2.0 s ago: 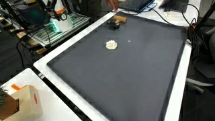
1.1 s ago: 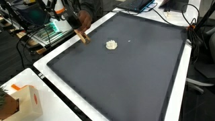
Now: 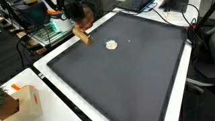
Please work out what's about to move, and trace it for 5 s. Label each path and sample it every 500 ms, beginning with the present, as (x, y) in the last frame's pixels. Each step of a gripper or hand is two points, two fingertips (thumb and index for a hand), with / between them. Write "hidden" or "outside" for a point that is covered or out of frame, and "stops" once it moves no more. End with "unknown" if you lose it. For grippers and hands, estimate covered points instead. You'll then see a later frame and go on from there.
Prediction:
wooden roller with black grip: (78, 25) (78, 26) (79, 26) (79, 26) (79, 26) (81, 27) (92, 31) (98, 34) (99, 34) stops
human hand: (76, 26)/(82, 31) (85, 14)/(87, 19) outside outside outside outside outside outside outside outside outside
gripper: (67, 19)/(77, 14) (68, 19)/(78, 14) (68, 19)/(78, 14) (68, 19)/(78, 14) (68, 19)/(78, 14) (70, 20)/(79, 15) (85, 28)/(92, 22) (91, 32)/(96, 25) (92, 32)/(97, 25) (92, 33)/(98, 26) (91, 33)/(98, 27)

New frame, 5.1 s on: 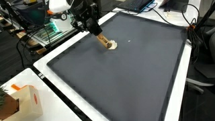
wooden roller with black grip: (100, 35) (100, 30) (102, 26) (107, 18) (112, 21) (116, 25) (118, 26) (119, 26) (120, 26) (123, 25) (126, 22)
gripper: (91, 33)/(98, 27) (90, 31)/(98, 26) (94, 18)/(103, 17) (104, 10)/(112, 11) (113, 15)/(119, 17) (118, 17)/(121, 20) (121, 18)/(123, 21) (123, 17)/(125, 20) (123, 17)/(125, 20) (126, 16)/(127, 19) (130, 15)/(130, 15)

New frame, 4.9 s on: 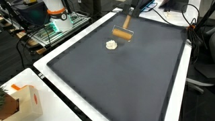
wooden roller with black grip: (127, 23) (124, 17) (119, 12) (113, 9) (111, 9) (111, 17) (111, 23) (111, 30) (112, 34) (113, 35) (115, 36)
white dough lump: (112, 45) (112, 45) (112, 45) (112, 45) (112, 45) (112, 45) (112, 46) (113, 48) (115, 49) (116, 51) (117, 51)
gripper: (130, 15)/(130, 16) (128, 10)/(128, 8) (122, 1)/outside outside outside (114, 11)/(109, 8) (113, 26)/(107, 23) (113, 28)/(107, 25) (115, 30)/(109, 28) (116, 31)/(110, 29) (119, 30)/(113, 28)

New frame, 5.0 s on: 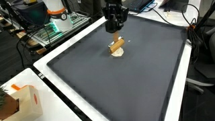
wooden roller with black grip: (115, 36) (117, 37) (118, 38) (116, 38) (111, 38) (111, 33) (108, 24) (103, 24) (102, 30) (110, 32) (117, 33)
gripper: (119, 30)/(113, 28) (121, 32)/(114, 30) (123, 33)/(116, 31) (122, 32)/(115, 30) (116, 34)/(109, 31) (118, 28)/(110, 25) (113, 13)/(107, 10) (100, 20)/(98, 15) (97, 29)/(99, 22) (103, 34)/(106, 26) (111, 33)/(116, 24)

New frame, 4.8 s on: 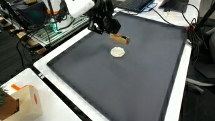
wooden roller with black grip: (116, 32) (119, 33) (122, 34) (124, 35) (125, 36) (126, 35) (127, 35) (131, 33) (134, 32) (129, 34) (116, 36)
gripper: (108, 33)/(112, 25) (112, 34)/(117, 26) (112, 35)/(116, 27) (115, 36)/(119, 28) (118, 39)/(122, 31) (120, 39)/(123, 32) (120, 39)/(124, 31) (121, 36)/(126, 28) (125, 31)/(132, 23) (120, 29)/(128, 24) (110, 30)/(119, 28)

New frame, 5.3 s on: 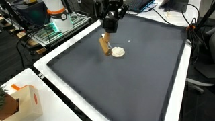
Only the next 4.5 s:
wooden roller with black grip: (108, 36) (105, 41) (101, 45) (102, 44) (104, 43) (107, 42) (109, 42) (111, 40) (112, 39) (119, 37)
gripper: (103, 28)/(112, 28) (102, 31)/(111, 33) (99, 36)/(107, 40) (101, 35)/(108, 39) (104, 35)/(111, 38) (107, 34)/(114, 37) (108, 33)/(115, 36) (110, 32)/(116, 35) (112, 32)/(117, 34) (121, 30)/(123, 30)

